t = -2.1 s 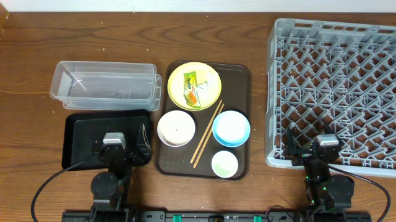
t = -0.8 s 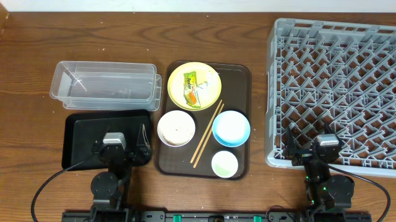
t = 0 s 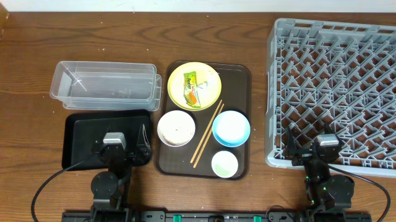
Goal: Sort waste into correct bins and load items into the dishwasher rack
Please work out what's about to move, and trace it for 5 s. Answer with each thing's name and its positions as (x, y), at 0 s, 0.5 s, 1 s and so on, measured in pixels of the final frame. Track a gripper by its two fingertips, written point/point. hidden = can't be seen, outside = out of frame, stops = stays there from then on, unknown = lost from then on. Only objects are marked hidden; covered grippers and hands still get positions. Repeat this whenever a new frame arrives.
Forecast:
robot's left gripper: (113, 128)/(143, 126) (117, 141)/(146, 137) (117, 136)/(147, 130) (132, 137)/(160, 131) (139, 90)/(167, 88) (175, 64)/(201, 70) (193, 81)/(216, 88) (196, 89)/(209, 93) (202, 93)/(202, 93) (184, 85)/(184, 85) (136, 82)/(138, 82)
robot's right gripper: (288, 127)/(323, 124) (289, 127)/(324, 125) (294, 115)/(330, 114) (290, 113)/(325, 111) stops

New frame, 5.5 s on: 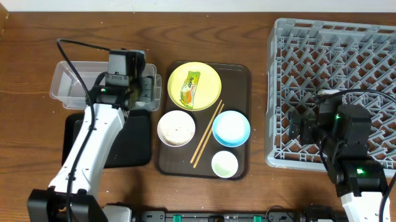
green and yellow snack wrapper: (190, 89) (190, 89) (190, 89) (189, 88) (186, 81) (171, 77) (149, 78) (137, 79) stops
robot's left gripper: (132, 84)/(153, 84) (173, 69)/(196, 75) (175, 86)/(198, 92) (180, 92)/(193, 95) (187, 93)/(187, 93) (151, 76)/(152, 76) (122, 84)/(146, 82) (113, 104)/(138, 95) (128, 77)/(132, 75) (128, 80)/(137, 76) (110, 119)/(116, 115)

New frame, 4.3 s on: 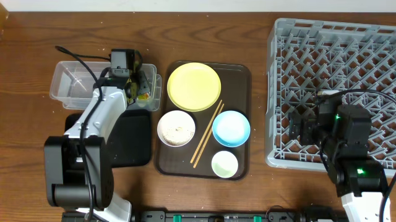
crumpled white tissue: hidden (144, 87) (144, 87) (144, 84) (146, 72) (148, 68) stops
green and yellow snack wrapper: (139, 83) (137, 82) (137, 82) (136, 80) (134, 72) stops
clear plastic bin: (105, 85) (105, 85) (105, 85) (106, 84) (107, 77) (110, 73) stops
black tray bin: (107, 139) (107, 139) (107, 139) (107, 138) (108, 132) (108, 127) (108, 124) (110, 124) stops
robot's left gripper: (132, 87)/(140, 83) (111, 89)/(121, 84) (105, 131)/(107, 127) (113, 123)/(113, 122) (122, 107)/(123, 106) (128, 100)/(129, 99) (142, 121)/(143, 120) (152, 122)/(153, 121) (146, 121)/(152, 116) (168, 119)/(183, 116) (182, 123)/(199, 125)

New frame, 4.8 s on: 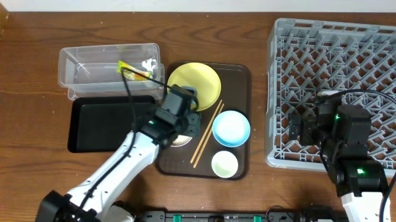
black tray bin: (112, 124) (112, 124) (112, 124) (112, 124) (112, 124) (109, 124) (95, 123) (92, 123) (93, 123) (93, 123) (99, 123)
white bowl: (176, 128) (176, 128) (176, 128) (176, 128) (176, 127) (170, 127) (144, 125) (131, 120) (126, 116) (121, 113) (127, 112)
white rice: (176, 133) hidden hidden hidden hidden hidden (142, 131) (128, 128) (123, 130) (118, 131) (123, 130)
robot's left gripper: (182, 118)/(199, 120) (183, 123)/(199, 125) (188, 126)/(199, 127) (194, 131)/(198, 132) (194, 130)/(195, 130) (189, 132)/(189, 132) (158, 120)/(158, 120) (140, 109)/(141, 109) (124, 104)/(124, 104) (116, 102)/(116, 101) (120, 102)/(120, 101)

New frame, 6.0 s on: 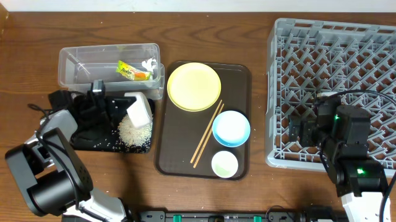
white bowl: (139, 110) (131, 111) (129, 108) (159, 113) (181, 122) (183, 127) stops
pale green cup: (225, 164) (225, 164) (225, 164) (225, 164) (225, 164) (225, 164) (225, 164) (222, 163) (219, 149) (222, 123) (228, 95)
robot's left gripper: (135, 99)/(135, 98) (122, 98)/(122, 98) (122, 96)/(122, 96) (175, 100)/(176, 99) (200, 125)/(200, 125) (191, 130)/(203, 131) (192, 132)/(205, 134) (208, 156)/(218, 161) (211, 156)/(212, 156) (200, 93)/(201, 93) (221, 98)/(222, 98)
robot's right gripper: (289, 117)/(323, 115) (289, 117)/(323, 115) (289, 117)/(323, 115) (289, 117)/(323, 115) (289, 117)/(323, 115) (289, 117)/(323, 115) (289, 117)/(323, 115) (289, 117)/(323, 115) (289, 116)/(323, 114) (276, 103)/(307, 97) (247, 126)/(259, 107)

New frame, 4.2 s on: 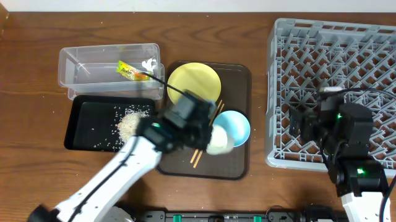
pale green cup: (218, 140) (224, 112) (233, 100) (242, 105) (247, 107) (249, 106) (255, 98) (278, 88) (302, 103) (327, 118) (346, 129)
robot's left gripper: (208, 133)/(209, 133) (213, 91)/(213, 91) (225, 102)/(225, 102) (238, 109)/(238, 109) (242, 112)/(242, 112) (241, 114)/(244, 110) (222, 109)/(229, 103) (186, 111)/(198, 108) (164, 109)/(180, 107) stops
robot's right gripper: (290, 106)/(325, 104) (256, 116)/(278, 103) (246, 124)/(254, 102) (246, 124)/(252, 100) (247, 121)/(251, 101) (247, 119)/(251, 104) (252, 106)/(260, 95) (280, 95)/(297, 92) (333, 104)/(354, 109) (346, 119)/(365, 127) (339, 127)/(357, 135)

